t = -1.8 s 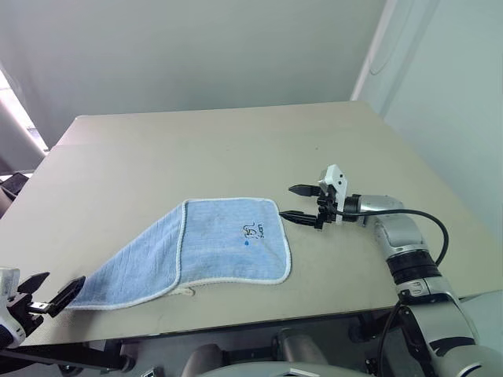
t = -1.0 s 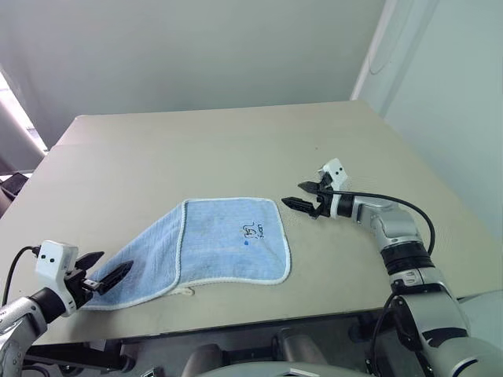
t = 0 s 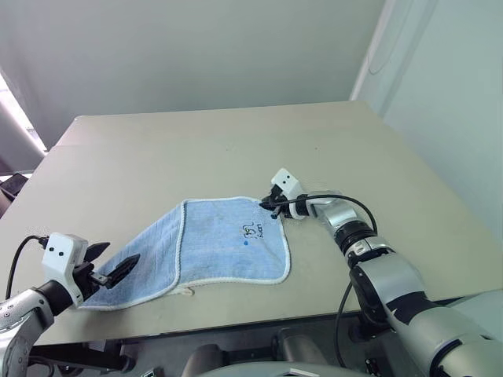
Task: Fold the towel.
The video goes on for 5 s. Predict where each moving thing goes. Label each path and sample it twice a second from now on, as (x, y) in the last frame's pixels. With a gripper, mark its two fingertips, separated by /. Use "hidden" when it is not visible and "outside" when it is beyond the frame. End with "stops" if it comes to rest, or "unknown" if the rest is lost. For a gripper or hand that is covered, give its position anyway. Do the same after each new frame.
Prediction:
light blue towel: (199, 251) (193, 251) (194, 250) (192, 247) (189, 231) (200, 165) (211, 149) (210, 206) (207, 243) (207, 238) (207, 232)
left gripper: (111, 243)/(141, 254) (137, 243)/(163, 263) (156, 270)/(180, 293) (129, 245)/(141, 256) (98, 208)/(101, 209) (102, 143)/(105, 145) (111, 142)/(114, 144) (102, 222)/(104, 224) (91, 266)/(94, 268) (103, 231)/(105, 232) (112, 218)/(123, 221)
right gripper: (261, 200)/(259, 204) (255, 201)/(254, 203) (257, 199)/(255, 201) (260, 192)/(258, 194) (266, 170)/(265, 173) (290, 113)/(288, 115) (305, 117)/(303, 120) (310, 201)/(308, 205) (316, 250)/(313, 256) (303, 218)/(301, 223) (293, 205)/(289, 210)

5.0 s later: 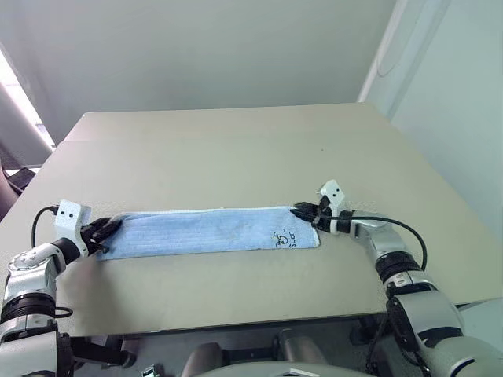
light blue towel: (207, 232) (207, 232) (207, 232) (203, 233) (199, 233) (204, 231) (251, 234) (244, 234) (229, 236) (226, 237) (225, 237)
left gripper: (112, 218)/(123, 221) (86, 206)/(107, 210) (141, 237)/(157, 250) (151, 241)/(168, 254) (162, 244)/(178, 258) (162, 246)/(177, 258) (148, 248)/(164, 261) (122, 249)/(141, 260) (118, 247)/(138, 258) (121, 243)/(141, 254) (124, 240)/(144, 250)
right gripper: (293, 205)/(289, 210) (321, 183)/(325, 187) (317, 227)/(323, 238) (305, 228)/(312, 238) (292, 230)/(301, 239) (297, 227)/(300, 231) (347, 232)/(350, 234) (313, 231)/(315, 233) (262, 241)/(264, 243) (250, 223)/(248, 230) (249, 198)/(240, 212)

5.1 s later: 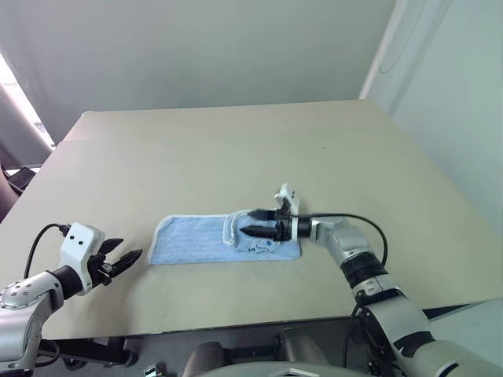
light blue towel: (225, 237) (221, 239) (221, 239) (227, 238) (233, 237) (201, 242) (161, 249) (178, 246) (193, 243) (196, 243) (199, 245)
left gripper: (123, 240)/(143, 250) (127, 243)/(147, 252) (128, 248)/(152, 250) (145, 247)/(165, 249) (163, 245)/(179, 248) (132, 255)/(141, 257) (90, 264)/(94, 266) (141, 240)/(143, 243) (197, 238)/(200, 240) (209, 236)/(219, 252) (217, 234)/(226, 253)
right gripper: (247, 213)/(239, 229) (237, 219)/(229, 244) (241, 206)/(230, 227) (246, 202)/(233, 222) (251, 199)/(237, 218) (252, 198)/(239, 218) (254, 198)/(241, 218) (260, 207)/(247, 227) (270, 207)/(254, 226) (273, 207)/(258, 225) (268, 204)/(254, 223)

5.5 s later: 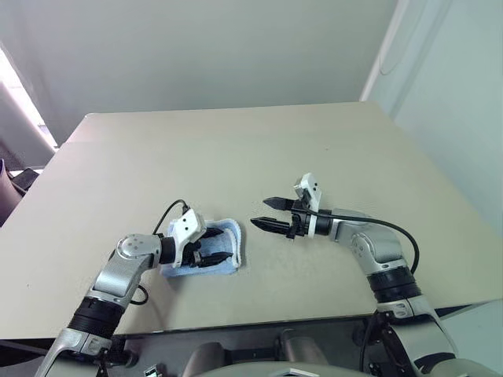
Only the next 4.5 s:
light blue towel: (202, 247) (200, 245) (200, 245) (195, 245) (193, 223) (192, 202) (196, 180) (211, 190) (218, 192) (221, 192)
left gripper: (224, 231)/(233, 254) (213, 221)/(222, 245) (172, 236)/(185, 260) (168, 241)/(185, 262) (154, 230)/(173, 247) (141, 219)/(162, 232) (132, 214)/(154, 224) (128, 216)/(151, 224) (132, 213)/(155, 221) (129, 220)/(152, 228)
right gripper: (263, 201)/(250, 220) (265, 208)/(251, 224) (241, 239)/(255, 247) (215, 242)/(226, 251) (208, 220)/(217, 226) (201, 197)/(208, 202) (201, 180)/(208, 187) (210, 196)/(218, 205) (235, 201)/(243, 207) (273, 208)/(267, 233)

